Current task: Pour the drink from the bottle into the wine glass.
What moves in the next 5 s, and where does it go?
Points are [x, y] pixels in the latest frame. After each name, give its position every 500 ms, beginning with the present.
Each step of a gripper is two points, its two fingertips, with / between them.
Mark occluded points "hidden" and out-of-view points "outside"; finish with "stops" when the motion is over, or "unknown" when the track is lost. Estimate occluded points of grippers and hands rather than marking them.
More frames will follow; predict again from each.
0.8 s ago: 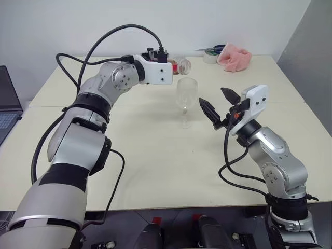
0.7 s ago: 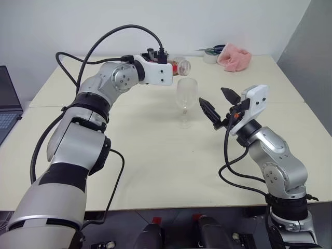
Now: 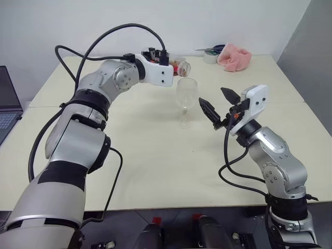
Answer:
clear drink bottle with red label: [164, 63] [163, 61] [162, 60] [162, 60] [162, 60] [162, 59] [162, 58] [164, 53] [148, 38] [114, 90] [119, 99]
left gripper: [158, 53]/[155, 69] [157, 51]/[154, 67] [157, 50]/[152, 66] [157, 49]/[152, 65] [157, 49]/[152, 65] [157, 49]/[152, 65] [157, 48]/[152, 64] [155, 45]/[156, 61] [138, 38]/[154, 46] [104, 93]/[121, 91] [109, 101]/[126, 99]
right gripper: [199, 98]/[220, 88] [199, 98]/[220, 88] [199, 98]/[220, 88] [199, 98]/[220, 88] [199, 98]/[220, 88] [199, 98]/[220, 88] [199, 99]/[220, 89] [199, 99]/[220, 89] [198, 104]/[218, 93] [192, 137]/[208, 121] [189, 134]/[206, 119]

